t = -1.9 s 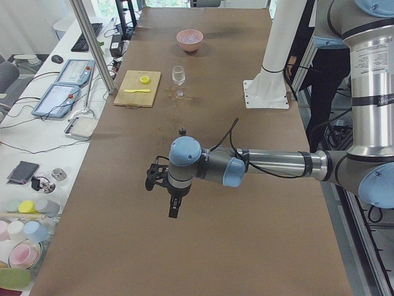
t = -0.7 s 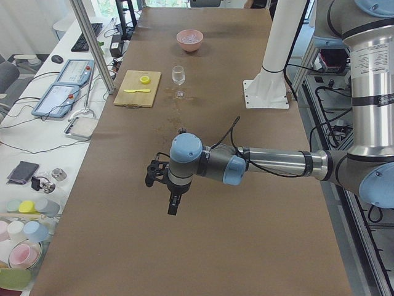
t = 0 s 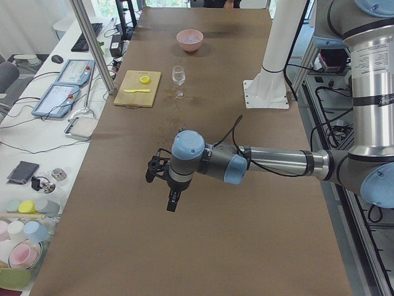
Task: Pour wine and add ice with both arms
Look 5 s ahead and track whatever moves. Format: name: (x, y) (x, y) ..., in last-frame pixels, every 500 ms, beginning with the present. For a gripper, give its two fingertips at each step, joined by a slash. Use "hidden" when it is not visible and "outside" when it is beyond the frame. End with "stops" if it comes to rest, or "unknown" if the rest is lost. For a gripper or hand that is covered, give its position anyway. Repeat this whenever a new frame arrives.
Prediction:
robot's left gripper: (171, 208)/(177, 187) (167, 205)/(175, 184) (168, 207)/(175, 186) (167, 208)/(174, 187) (167, 206)/(174, 185) (169, 176)/(173, 155) (179, 135)/(180, 118) (190, 125)/(187, 110) (198, 121)/(193, 108) (201, 124)/(197, 112) (195, 130)/(191, 119)

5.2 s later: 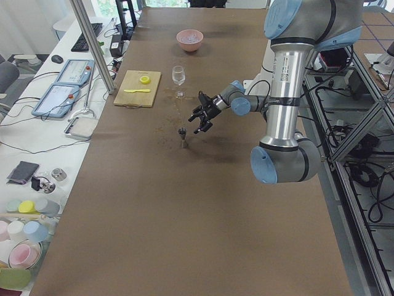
steel jigger: (183, 138) (183, 138) (183, 138) (183, 138) (183, 138) (183, 138) (181, 134) (178, 128) (176, 111) (175, 94) (177, 80)
robot's left gripper: (194, 133)/(189, 122) (191, 138)/(186, 128) (189, 143)/(184, 132) (188, 143)/(182, 133) (185, 144)/(180, 134) (184, 145)/(179, 135) (179, 142)/(177, 138) (174, 134)/(172, 130) (170, 114)/(169, 110) (168, 95)/(167, 92) (174, 77)/(176, 74)

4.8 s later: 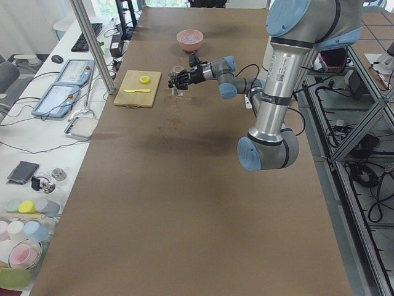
steel jigger: (174, 84) (182, 74) (190, 65) (186, 67) (184, 68) (184, 68) (184, 68) (183, 67) (182, 66) (180, 64) (180, 62)
robot's left gripper: (170, 83)/(170, 80) (181, 71)/(183, 68) (185, 67)/(187, 65) (180, 67)/(183, 65) (180, 70)/(183, 69) (179, 71)/(182, 70) (179, 71)/(183, 71) (179, 70)/(182, 70) (178, 68)/(181, 69) (176, 65)/(180, 66) (174, 65)/(178, 67)

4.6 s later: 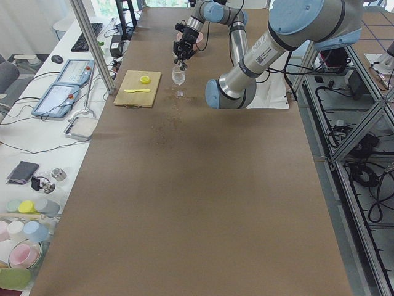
steel jigger: (180, 63) (180, 62) (181, 61) (180, 68) (177, 81) (174, 94) (169, 103) (166, 112) (169, 120) (172, 123) (176, 124)
robot's left gripper: (175, 65)/(179, 66) (175, 65)/(179, 67) (176, 62)/(180, 64) (176, 68)/(179, 69) (169, 78)/(172, 78) (167, 94)/(170, 93) (166, 107)/(168, 104) (160, 118)/(161, 114) (163, 125)/(164, 121) (169, 126)/(169, 122) (173, 127)/(173, 124)

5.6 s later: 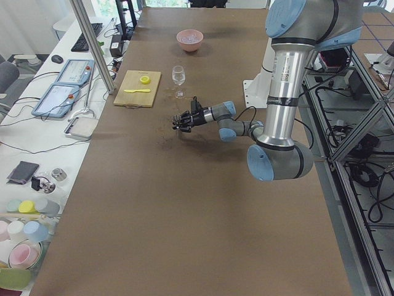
robot's left gripper: (173, 128)/(173, 124) (173, 130)/(173, 126) (173, 132)/(174, 125) (175, 134)/(176, 122) (184, 134)/(184, 122) (194, 129)/(195, 117) (201, 113)/(202, 101) (192, 106)/(195, 96) (167, 113)/(174, 104) (148, 136)/(159, 126) (137, 142)/(148, 130)
robot's right gripper: (191, 8)/(191, 4) (191, 8)/(191, 4) (191, 8)/(191, 4) (191, 8)/(191, 4) (191, 8)/(191, 4) (191, 8)/(191, 4) (191, 9)/(190, 5) (190, 11)/(188, 8) (186, 17)/(183, 12) (186, 25)/(183, 19) (188, 32)/(186, 26)

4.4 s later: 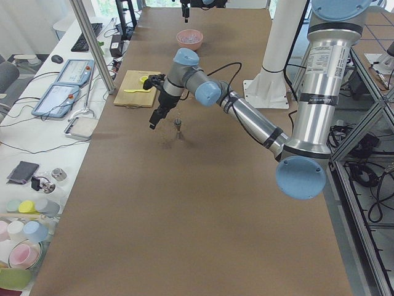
clear ice cube: (190, 39) (190, 39) (190, 39) (190, 39) (190, 39) (190, 39) (190, 39) (190, 39) (190, 39) (188, 36) (185, 30)
robot's left gripper: (152, 129)/(162, 119) (138, 141)/(150, 130) (136, 141)/(147, 130) (136, 141)/(147, 129) (135, 141)/(146, 130) (135, 142)/(146, 131) (134, 142)/(146, 130) (134, 141)/(145, 130) (133, 140)/(144, 128) (132, 139)/(143, 127) (124, 149)/(138, 138)
robot's right gripper: (185, 23)/(183, 18) (187, 30)/(185, 24) (189, 37)/(187, 30) (189, 39)/(187, 33) (189, 40)/(188, 35) (190, 41)/(189, 35) (190, 40)/(189, 36) (190, 40)/(190, 37) (190, 40)/(190, 38) (189, 36)/(188, 34) (180, 28)/(180, 27)

